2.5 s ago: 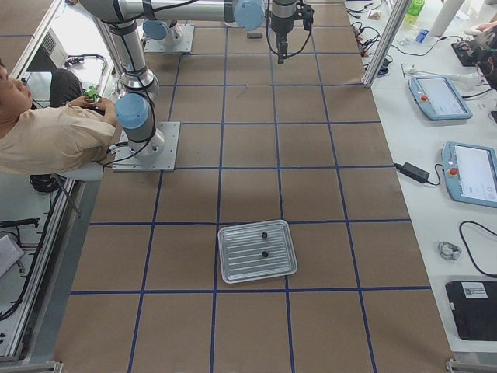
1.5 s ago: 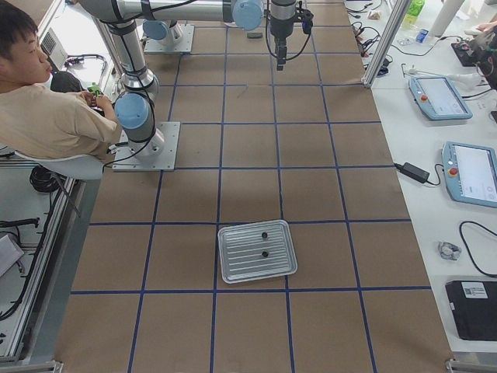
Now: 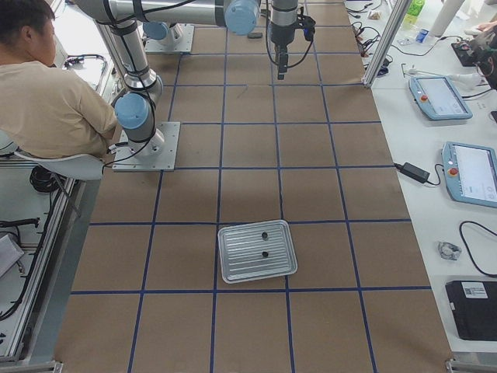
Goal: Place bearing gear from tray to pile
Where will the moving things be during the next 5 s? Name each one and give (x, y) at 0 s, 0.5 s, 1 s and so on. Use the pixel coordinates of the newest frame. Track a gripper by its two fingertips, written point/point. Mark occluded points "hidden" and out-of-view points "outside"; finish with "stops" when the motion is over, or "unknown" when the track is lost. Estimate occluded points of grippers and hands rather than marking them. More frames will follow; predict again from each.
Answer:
small black bearing gear: (265, 254) (265, 254) (265, 254) (265, 254) (265, 254) (265, 254) (265, 254) (265, 253) (266, 250) (266, 231) (267, 171)
robot's right gripper: (278, 63)/(281, 78) (281, 101)/(286, 120) (282, 158)/(294, 179) (273, 206)/(287, 228) (267, 235)/(282, 256) (263, 242)/(277, 259) (260, 248)/(270, 261) (262, 252)/(267, 258) (262, 251)/(267, 257) (267, 225)/(270, 231) (272, 167)/(275, 173)

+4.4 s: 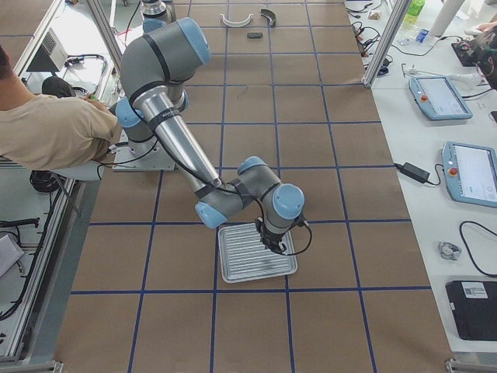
small black bearing gear: (266, 247) (267, 187) (267, 129) (263, 93) (259, 83) (258, 80) (259, 82) (259, 82) hidden hidden (259, 82)
robot's left gripper: outside outside outside outside outside outside outside (257, 2)/(257, 12) (258, 21)/(255, 32) (266, 48)/(261, 58) (268, 68)/(262, 77)
robot's right gripper: (264, 237)/(268, 243) (273, 184)/(276, 190) (267, 127)/(267, 132) (264, 90)/(264, 94) (258, 77)/(258, 81) (256, 75)/(256, 79) (262, 68)/(261, 80) (271, 80)/(273, 94) (270, 103)/(275, 119) (271, 142)/(273, 161) (265, 191)/(268, 213)

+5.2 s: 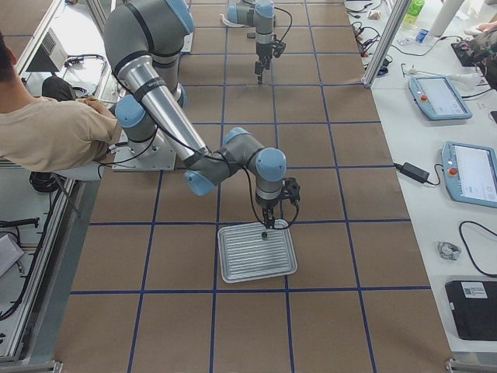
small black bearing gear: (259, 82) (259, 82) (259, 82) (259, 82) (260, 78) (261, 68) (261, 59) (259, 48) (255, 37) (252, 25) hidden
small black bearing gear: (264, 235) hidden hidden hidden hidden hidden hidden hidden hidden (277, 200) (270, 148)
robot's left gripper: (267, 70)/(261, 80) (266, 73)/(259, 82) (264, 76)/(258, 84) (263, 78)/(258, 85) (261, 80)/(260, 82) (262, 73)/(261, 76) (262, 57)/(262, 60) (260, 34)/(261, 37) (256, 18)/(256, 21) (252, 23)/(252, 26) (251, 25)/(250, 28)
robot's right gripper: (265, 209)/(270, 232) (268, 226)/(274, 249) (263, 225)/(269, 247) (261, 230)/(266, 247) (261, 233)/(264, 246) (262, 232)/(265, 244) (262, 232)/(265, 243) (264, 232)/(266, 241) (266, 232)/(267, 238) (275, 194)/(277, 200) (271, 125)/(271, 130)

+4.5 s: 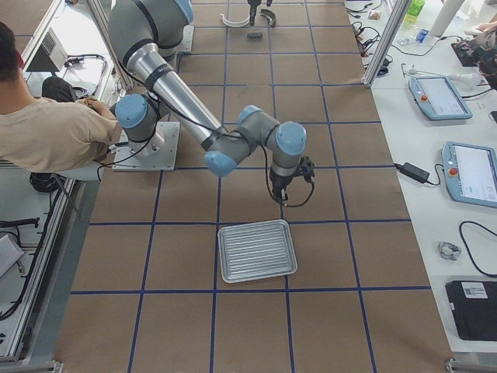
small black bearing gear: (277, 200) (269, 147) (262, 94) (255, 79) stops
robot's left gripper: (252, 23)/(252, 26) (251, 25)/(250, 28) (252, 23)/(250, 29) (257, 15)/(254, 25) (261, 9)/(260, 19) (264, 17)/(265, 27) (265, 36)/(267, 47) (262, 60)/(264, 71) (258, 68)/(259, 80) (258, 71)/(258, 81) (257, 76)/(258, 81)
robot's right gripper: (276, 193)/(277, 199) (270, 124)/(270, 129) (262, 87)/(262, 91) (256, 76)/(256, 79) (254, 76)/(253, 80) (264, 70)/(262, 83) (274, 66)/(275, 81) (278, 50)/(280, 65) (272, 52)/(275, 66) (269, 52)/(272, 67) (267, 55)/(269, 70)

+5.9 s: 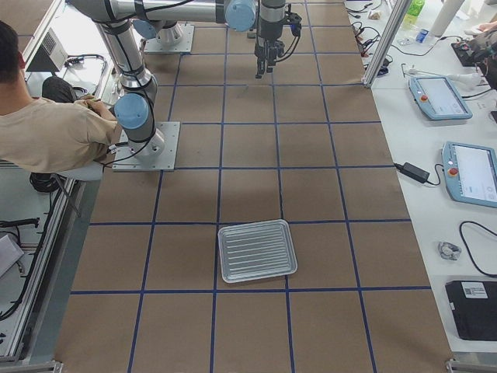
robot's left gripper: (259, 75)/(259, 78) (268, 61)/(269, 64) (269, 43)/(269, 45) (265, 27)/(264, 30) (259, 23)/(259, 26) (248, 25)/(248, 28) (243, 26)/(242, 29) (245, 23)/(244, 29) (249, 13)/(248, 23) (261, 0)/(261, 10) outside/(266, 5)

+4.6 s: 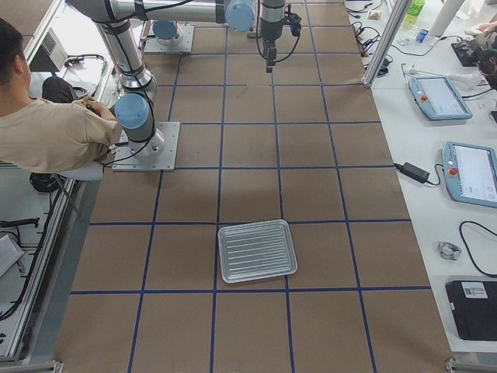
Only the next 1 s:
robot's left gripper: outside/(264, 9) outside/(266, 1) outside

